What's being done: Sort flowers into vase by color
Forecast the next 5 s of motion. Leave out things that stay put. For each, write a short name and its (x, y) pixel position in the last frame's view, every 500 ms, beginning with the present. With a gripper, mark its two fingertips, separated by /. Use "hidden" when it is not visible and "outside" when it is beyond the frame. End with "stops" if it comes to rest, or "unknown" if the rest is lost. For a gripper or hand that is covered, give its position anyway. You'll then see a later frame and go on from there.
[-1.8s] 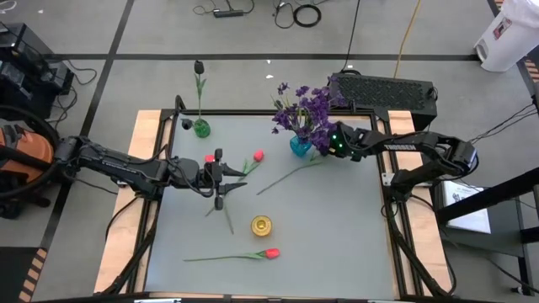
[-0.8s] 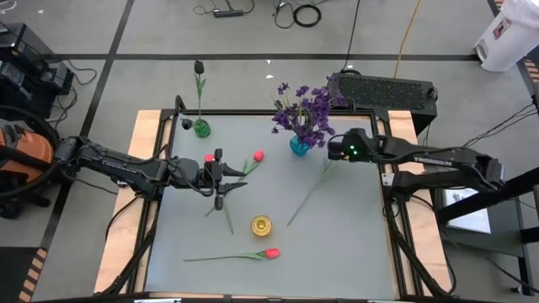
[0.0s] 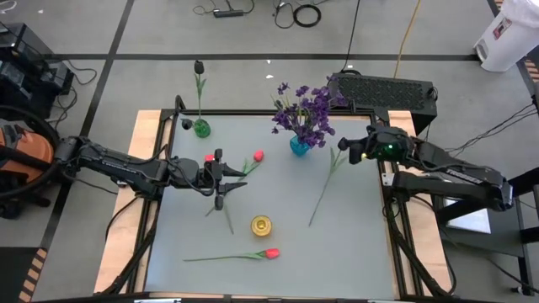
black tulip: (330, 175) (336, 173) (336, 169) (326, 166) (313, 181) (304, 185) (304, 189) (305, 189) (304, 189) (303, 188) (300, 192)
robot's left gripper: (247, 176)/(247, 184) (247, 176)/(247, 184) (247, 175)/(247, 183) (256, 176)/(257, 184) (269, 174)/(270, 182) (287, 177)/(288, 185) (294, 179)/(294, 186) (295, 188)/(295, 196) (297, 191)/(298, 198) (301, 190)/(301, 197) (308, 192)/(309, 200)
robot's right gripper: (346, 143)/(346, 143) (351, 142)/(351, 142) (357, 148)/(357, 148) (349, 147)/(349, 147) (330, 155)/(330, 155) (324, 163)/(324, 163) (325, 168)/(325, 168) (325, 169)/(325, 169) (324, 169)/(324, 169) (320, 168)/(320, 168) (318, 167)/(318, 167)

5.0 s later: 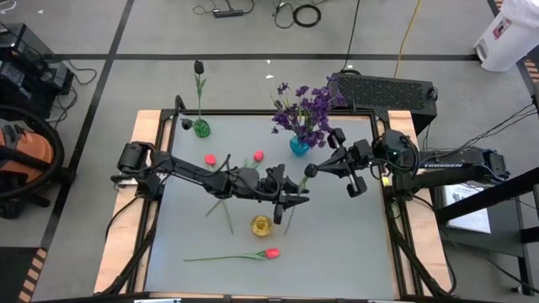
black tulip: (300, 192) (301, 190) (301, 189) (301, 189) (300, 188) (296, 186) (270, 173) (234, 150) (181, 113) (140, 97) (126, 90)
robot's left gripper: (308, 192)/(309, 200) (306, 194)/(307, 201) (303, 191)/(303, 198) (301, 192)/(302, 196) (301, 193)/(301, 194) (298, 190)/(298, 191) (273, 173)/(274, 173) (240, 148)/(240, 149) (189, 111)/(190, 112) (144, 90)/(145, 91) (134, 86)/(135, 87)
robot's right gripper: (318, 167)/(318, 167) (318, 168)/(318, 168) (317, 168)/(317, 168) (317, 168)/(317, 168) (318, 169)/(317, 168) (320, 175)/(315, 163) (319, 183)/(313, 170) (318, 192)/(312, 180) (315, 202)/(309, 190) (309, 209)/(303, 197) (302, 207)/(297, 196)

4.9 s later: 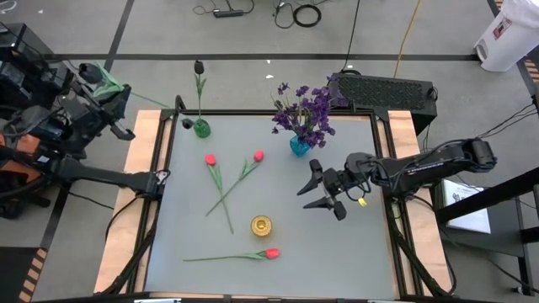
black tulip: (122, 88) (141, 99) (156, 102) (166, 99) (172, 91) (178, 85) (181, 87) (184, 88) (187, 87) (191, 87) (193, 88)
robot's left gripper: (134, 86)/(134, 87) (148, 96)/(149, 97) (156, 93)/(157, 94) (170, 91)/(171, 92) (174, 76)/(175, 77) (182, 86)/(182, 87) (183, 89)/(184, 90) (187, 87)/(187, 87) (187, 85)/(188, 85) (192, 85)/(193, 85) (194, 83)/(194, 84)
robot's right gripper: (303, 207)/(298, 195) (303, 213)/(297, 202) (306, 221)/(299, 209) (306, 221)/(299, 210) (306, 221)/(299, 210) (304, 219)/(298, 207) (298, 223)/(292, 212) stops

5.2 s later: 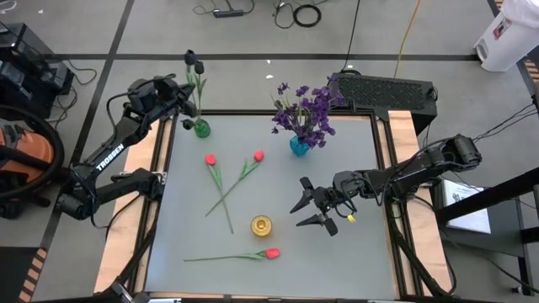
black tulip: (193, 88) (195, 90) (197, 94) (198, 94) (204, 93) (212, 91) stops
robot's left gripper: (194, 85)/(195, 85) (196, 88)/(196, 89) (196, 96)/(197, 97) (193, 95)/(197, 97) (190, 93)/(195, 96) (190, 96)/(195, 99) (182, 89)/(187, 92) (168, 83)/(174, 88) (176, 121)/(176, 128) (176, 148)/(175, 154) (176, 157)/(177, 161)

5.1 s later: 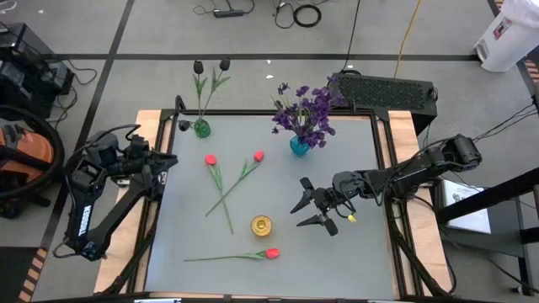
robot's left gripper: (177, 157)/(178, 161) (189, 159)/(190, 163) (188, 143)/(188, 148) (188, 156)/(186, 162) (192, 162)/(189, 168) (213, 180)/(210, 186) (232, 182)/(231, 187) (236, 188)/(238, 191) (218, 186)/(223, 188) (214, 196)/(220, 198) (214, 191)/(220, 192)
robot's right gripper: (296, 225)/(290, 213) (297, 225)/(291, 214) (295, 222)/(290, 211) (295, 221)/(290, 210) (290, 212)/(288, 200) stops

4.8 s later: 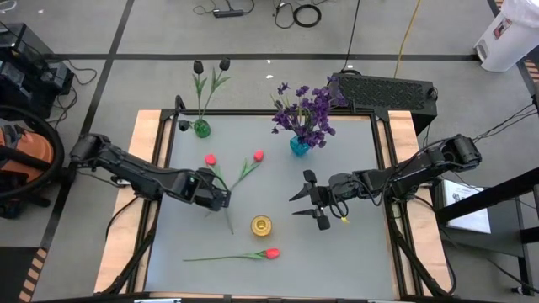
red tulip: (219, 187) (219, 187) (219, 187) (219, 187) (219, 188) (225, 186) (232, 181) (230, 176) (217, 175) (211, 176) (214, 178)
robot's left gripper: (213, 194)/(219, 196) (216, 188)/(221, 189) (214, 189)/(220, 190) (218, 192)/(224, 193) (220, 192)/(225, 192) (222, 192)/(223, 192) (231, 189)/(231, 189) (233, 185)/(234, 185) (216, 174)/(216, 174) (206, 181)/(206, 181) (206, 184)/(206, 184)

